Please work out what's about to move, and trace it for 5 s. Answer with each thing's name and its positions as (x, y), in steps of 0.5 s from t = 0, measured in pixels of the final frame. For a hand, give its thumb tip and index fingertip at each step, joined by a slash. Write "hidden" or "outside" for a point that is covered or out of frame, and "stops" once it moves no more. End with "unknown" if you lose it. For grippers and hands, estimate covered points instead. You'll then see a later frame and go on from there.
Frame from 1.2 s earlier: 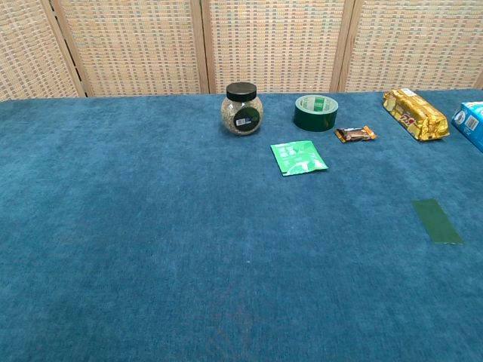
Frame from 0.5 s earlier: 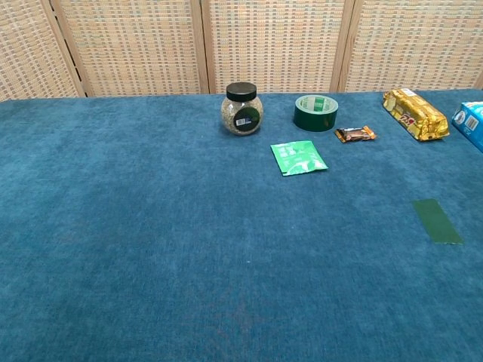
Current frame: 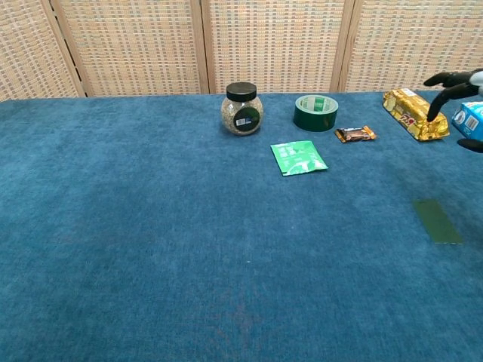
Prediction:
right robot hand: (458, 142)/(429, 120) (428, 168)/(406, 161) (419, 190)/(398, 187) (429, 196)/(409, 194) (436, 202)/(416, 201) (439, 194)/(424, 194) (428, 191)/(408, 179) (415, 202)/(397, 191) (419, 206)/(406, 198) (417, 209)/(413, 203) (419, 208)/(417, 206)

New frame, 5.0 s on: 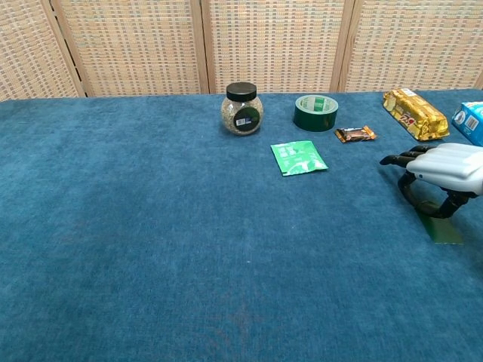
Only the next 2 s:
dark green tape strip: (438, 222) (438, 220) (449, 216) (468, 217) (481, 211)
right robot hand: (419, 208)/(417, 206) (421, 205)/(419, 204) (437, 206)/(434, 204) (456, 217)/(453, 216) outside

